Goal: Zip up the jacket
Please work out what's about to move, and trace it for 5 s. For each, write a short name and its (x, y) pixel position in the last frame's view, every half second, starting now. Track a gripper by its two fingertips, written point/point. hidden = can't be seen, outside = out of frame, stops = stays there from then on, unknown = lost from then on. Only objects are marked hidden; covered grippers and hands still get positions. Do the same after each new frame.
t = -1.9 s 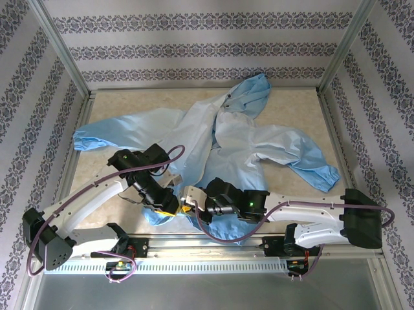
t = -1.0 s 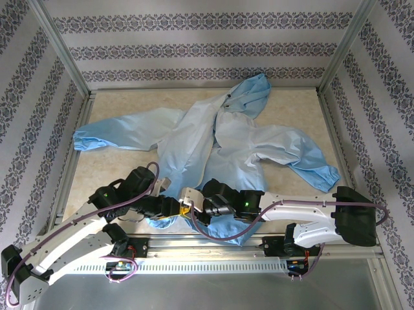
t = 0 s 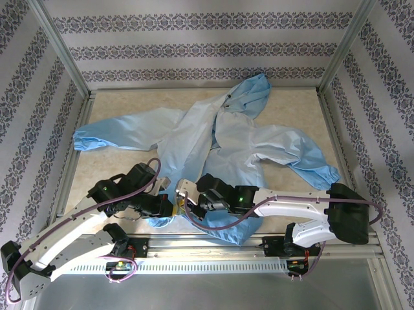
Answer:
blue and white hooded jacket: (212, 152) (212, 152) (212, 152) (210, 154) (208, 156) (205, 162) stops
robot's left gripper: (173, 214)/(173, 214) (170, 211)/(170, 211) (166, 197)/(166, 197) (164, 198)/(164, 198) (164, 207)/(164, 207) (155, 214)/(155, 214) stops
robot's right gripper: (181, 202)/(181, 202) (182, 192)/(182, 192) (182, 176)/(182, 176) (179, 178)/(179, 178) (174, 173)/(175, 173) (191, 157)/(191, 157) (172, 182)/(175, 179) (165, 193)/(169, 191) (163, 196)/(165, 195) stops

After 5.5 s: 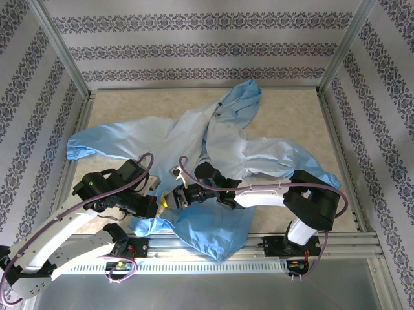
robot's right gripper: (161, 202)/(163, 200) (163, 202)/(166, 197) (164, 206)/(166, 199) (172, 206)/(174, 197) (169, 202)/(170, 195) (174, 202)/(174, 195) (168, 206)/(168, 195) (166, 202)/(167, 195) (168, 201)/(168, 194) (174, 202)/(174, 191) (167, 202)/(165, 194)

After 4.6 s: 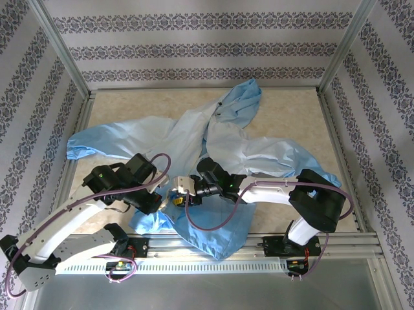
robot's left gripper: (158, 206)/(158, 206) (157, 206)/(157, 206) (156, 205)/(156, 205) (163, 206)/(163, 206) (168, 205)/(168, 205) (163, 218)/(163, 218) (164, 215)/(164, 215) stops
robot's right gripper: (174, 201)/(173, 190) (166, 203)/(164, 195) (166, 199)/(166, 199) (179, 187)/(179, 187) (184, 189)/(185, 187) (191, 183)/(197, 178) (178, 196)/(183, 193) (170, 198)/(175, 196) stops

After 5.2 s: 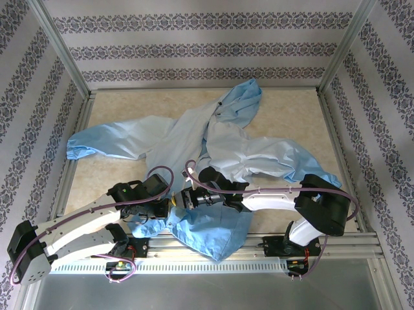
robot's left gripper: (165, 213)/(165, 213) (164, 214)/(164, 214) (163, 214)/(163, 214) (156, 210)/(168, 210) (157, 215)/(171, 214) (165, 213)/(173, 211) (159, 198)/(159, 198) (150, 195)/(150, 195) (144, 199)/(144, 199) (141, 195)/(141, 195) (138, 190)/(138, 190)
robot's right gripper: (172, 200)/(176, 199) (171, 200)/(174, 198) (169, 197)/(169, 197) (171, 195)/(171, 195) (173, 195)/(173, 195) (174, 195)/(174, 195) (170, 180)/(170, 180) (162, 178)/(162, 178) (161, 170)/(161, 170) (172, 152)/(172, 152) (199, 128)/(199, 128)

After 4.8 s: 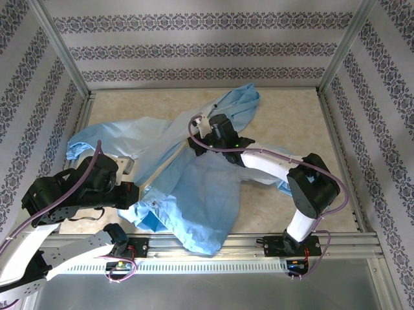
blue and white hooded jacket: (197, 164) (202, 159) (206, 155) (209, 154) (210, 155) (211, 154) (210, 153) (210, 152) (212, 156) stops
robot's left gripper: (139, 193)/(139, 193) (139, 175)/(139, 175) (134, 150)/(134, 150) (132, 147)/(132, 147) (126, 150)/(126, 150) (123, 149)/(123, 149) (123, 145)/(123, 145) (112, 141)/(122, 141) (93, 142)/(117, 142) (101, 136)/(128, 137) (110, 146)/(135, 147)
robot's right gripper: (189, 138)/(189, 138) (215, 113)/(215, 113) (232, 103)/(232, 103) (245, 99)/(246, 99) (253, 96)/(253, 96) (267, 95)/(268, 95) (269, 94)/(269, 94) (270, 93)/(274, 93) (281, 83)/(293, 83) (288, 106)/(306, 107) (283, 133)/(308, 135)

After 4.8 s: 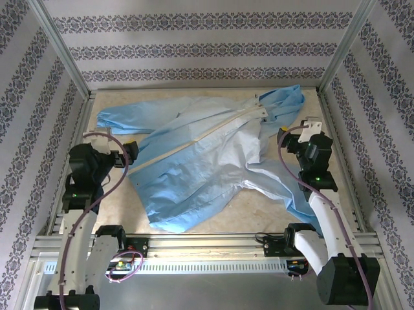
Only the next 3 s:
robot's left gripper: (108, 140)/(133, 141) (113, 150)/(136, 149) (118, 150)/(140, 149) (123, 140)/(144, 140) (122, 145)/(144, 145) stops
robot's right gripper: (285, 127)/(308, 129) (278, 149)/(301, 153) (275, 143)/(297, 146) (270, 143)/(291, 145) (270, 143)/(292, 145) (270, 143)/(292, 145) (269, 139)/(291, 140)

